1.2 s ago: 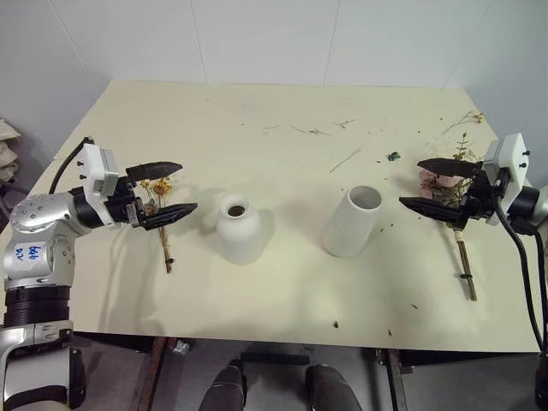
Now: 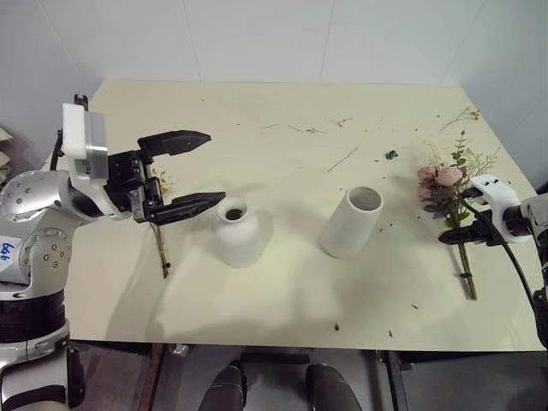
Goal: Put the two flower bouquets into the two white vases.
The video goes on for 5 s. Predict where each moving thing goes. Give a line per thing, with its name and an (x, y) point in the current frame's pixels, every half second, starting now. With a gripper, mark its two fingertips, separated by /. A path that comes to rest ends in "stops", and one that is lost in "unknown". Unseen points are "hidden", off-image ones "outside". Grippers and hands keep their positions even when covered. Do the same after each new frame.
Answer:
pink rose bouquet: (450, 199) (460, 146) (468, 59) (444, 56) (400, 98) (355, 135) stops
yellow flower bouquet: (158, 211) (158, 211) (158, 211) (158, 211) (158, 211) (158, 211) (158, 211) (161, 210) (178, 200) (192, 130) (206, 60)
left gripper: (211, 137)/(226, 194) (209, 140)/(223, 193) (208, 139)/(221, 184) (204, 136)/(219, 179) (174, 145)/(195, 183) (143, 196)/(163, 214) (154, 236)/(163, 237) (167, 232)/(172, 233) (168, 223)/(171, 224) (194, 165)/(197, 168) (220, 108)/(223, 112)
right gripper: (445, 231)/(438, 239) (451, 191)/(448, 194) (432, 118)/(428, 122) (395, 115)/(389, 121) (388, 139)/(374, 156) (412, 148)/(395, 189) (419, 165)/(417, 217) (409, 172)/(412, 228) (420, 174)/(420, 225) (414, 169)/(410, 218) (408, 164)/(400, 212)

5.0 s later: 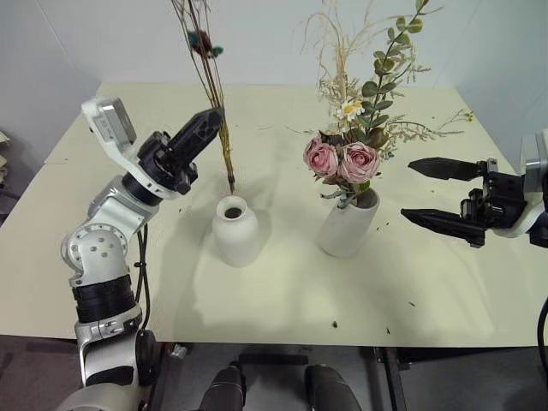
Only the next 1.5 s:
yellow flower bouquet: (206, 60) (225, 117) (241, 175) (240, 179)
left gripper: (220, 108)/(223, 112) (222, 143)/(228, 151) (221, 171)/(229, 184) (170, 160)/(183, 194)

